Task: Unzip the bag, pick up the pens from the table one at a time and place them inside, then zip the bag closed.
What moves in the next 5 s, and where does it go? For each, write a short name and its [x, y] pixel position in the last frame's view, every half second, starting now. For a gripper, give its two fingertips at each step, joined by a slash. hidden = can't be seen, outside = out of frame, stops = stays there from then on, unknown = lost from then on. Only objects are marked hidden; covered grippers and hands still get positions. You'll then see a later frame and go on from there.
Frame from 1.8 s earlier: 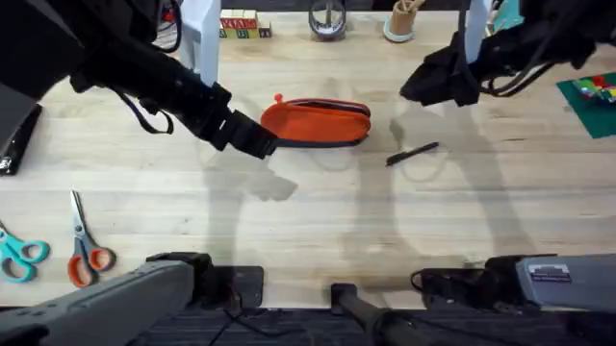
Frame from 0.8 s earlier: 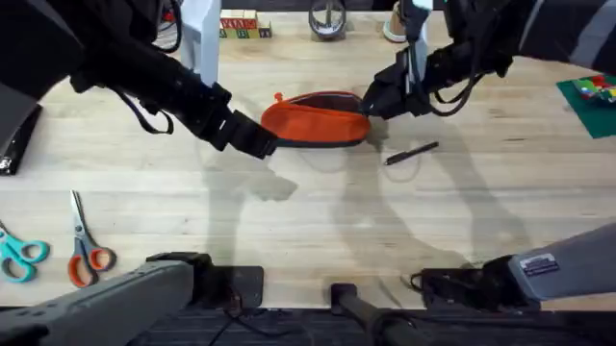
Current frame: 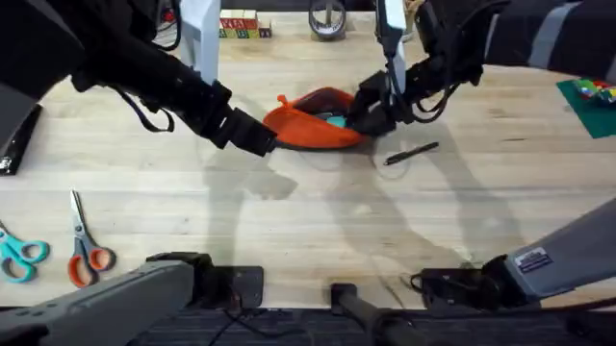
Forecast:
robot's right gripper: [349, 127]/[349, 114] [347, 138]/[347, 102] [348, 114]/[352, 72] [368, 87]/[388, 40] [401, 95]/[443, 71] [428, 115]/[481, 132] [446, 107]/[488, 149] [433, 98]/[471, 135] [413, 120]/[446, 153] [395, 136]/[424, 166] [402, 132]/[429, 162]

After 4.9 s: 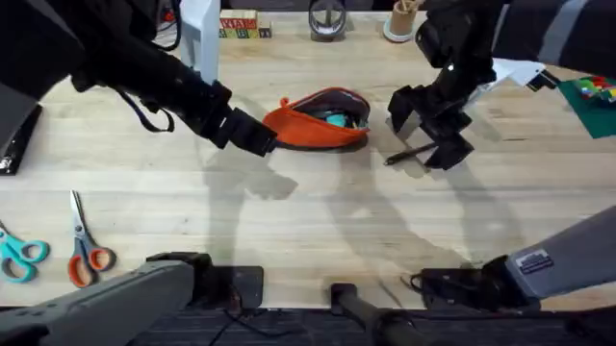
black pen: [410, 154] [410, 154] [406, 147] [410, 141] [420, 103] [423, 68] [419, 49] [407, 43] [388, 50] [363, 72] [345, 92]
robot's right gripper: [401, 132]/[428, 163] [400, 132]/[420, 160] [407, 146]/[407, 147] [408, 145]/[408, 145] [423, 100]/[423, 100] [440, 45]/[440, 45] [417, 42]/[418, 42] [404, 45]/[404, 45] [389, 58]/[389, 58] [363, 73]/[363, 73] [348, 96]/[348, 96]

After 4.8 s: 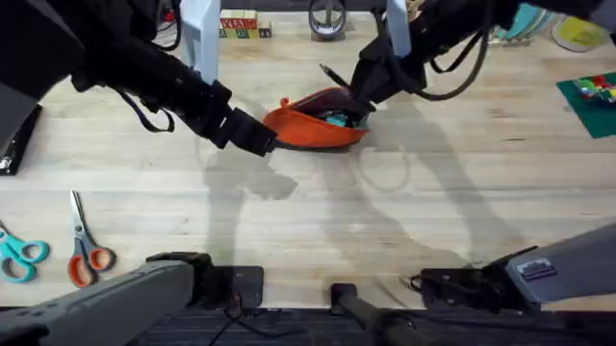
black pen: [347, 87] [340, 99] [333, 110] [325, 121] stops
robot's left gripper: [240, 119]/[272, 142] [240, 119]/[272, 142] [240, 119]/[272, 142] [240, 119]/[272, 142] [240, 119]/[272, 142] [240, 119]/[272, 142] [240, 119]/[272, 142] [236, 116]/[266, 143] [198, 101]/[230, 126] [203, 78]/[230, 113] [214, 90]/[233, 126]
robot's right gripper: [350, 91]/[350, 91] [341, 103]/[341, 103] [334, 114]/[334, 114] [336, 133]/[331, 95] [335, 126]/[333, 88] [337, 88]/[344, 40] [341, 74]/[363, 33] [342, 76]/[365, 38] [335, 73]/[360, 36] [317, 44]/[352, 17] [282, 47]/[324, 9]

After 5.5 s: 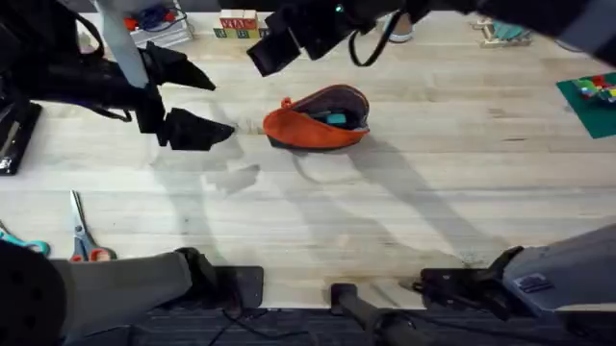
robot's left gripper: [215, 88]/[233, 124] [215, 88]/[233, 124] [215, 88]/[233, 124] [215, 88]/[233, 124] [215, 88]/[233, 124] [215, 88]/[233, 124] [215, 88]/[233, 124] [215, 88]/[233, 124] [215, 87]/[233, 124] [215, 61]/[233, 105] [229, 60]/[243, 101]
robot's right gripper: [265, 55]/[308, 26] [269, 60]/[314, 43] [270, 89]/[313, 71] [268, 95]/[310, 82] [270, 110]/[306, 96] [279, 108]/[288, 104] [286, 105]/[286, 105] [290, 90]/[290, 90] stops

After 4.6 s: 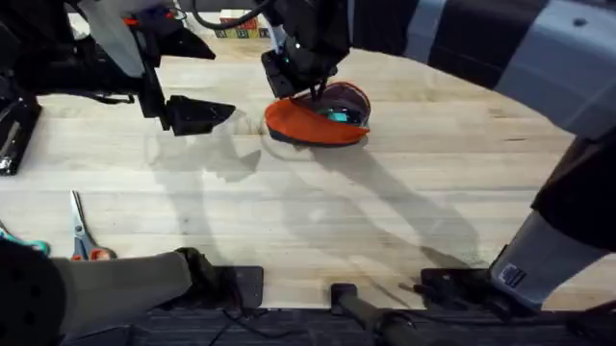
robot's left gripper: [215, 58]/[233, 103] [232, 59]/[245, 100] [255, 64]/[264, 103] [271, 78]/[277, 114] [280, 95]/[281, 104] [281, 100]/[281, 100] stops
robot's right gripper: [291, 87]/[291, 87] [291, 87]/[291, 87] [291, 87]/[291, 87] [291, 87]/[292, 87] [291, 87]/[292, 87] [292, 87]/[292, 87] [295, 88]/[295, 88] [301, 85]/[301, 85] [313, 86]/[313, 86] [322, 82]/[322, 82] [338, 83]/[338, 83]

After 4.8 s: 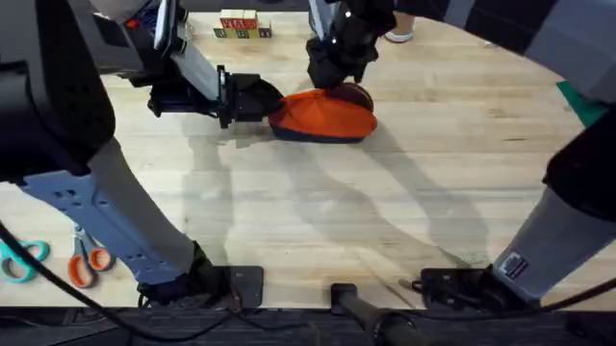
robot's left gripper: [282, 99]/[282, 99] [283, 100]/[283, 100] [283, 100]/[283, 100] [285, 100]/[285, 100] [286, 100]/[286, 101] [286, 101]/[286, 101] [284, 100]/[284, 100] [283, 100]/[283, 100] [282, 94]/[283, 106] [279, 84]/[283, 118] [268, 82]/[273, 118]
robot's right gripper: [329, 83]/[329, 83] [355, 84]/[356, 84] [381, 80]/[381, 80] [390, 83]/[390, 83] [397, 88]/[397, 88] [398, 97]/[398, 97] [393, 99]/[431, 84] [396, 91]/[440, 74] [395, 61]/[449, 39] [381, 66]/[439, 42] [378, 70]/[435, 48]

